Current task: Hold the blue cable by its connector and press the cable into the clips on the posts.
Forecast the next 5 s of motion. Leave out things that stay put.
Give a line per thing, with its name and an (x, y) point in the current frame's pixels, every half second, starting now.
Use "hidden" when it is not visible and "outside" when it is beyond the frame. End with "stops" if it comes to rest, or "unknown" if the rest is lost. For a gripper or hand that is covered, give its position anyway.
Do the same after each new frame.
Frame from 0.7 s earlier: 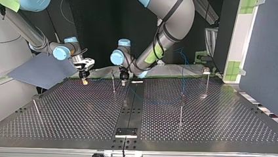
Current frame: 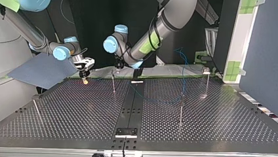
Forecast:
blue cable: (156, 101) (156, 101) (156, 101) (156, 102) (156, 102) (156, 102) (156, 102) (156, 102) (155, 101) (154, 96) (154, 87)
robot's left gripper: (120, 71) (116, 68) (114, 69) (116, 68) (117, 68) (115, 65) (115, 66) (119, 66) (125, 61) (132, 55) (141, 49)
robot's right gripper: (88, 80) (88, 80) (88, 80) (88, 80) (88, 80) (88, 80) (88, 79) (88, 79) (86, 78) (78, 83) (69, 90)

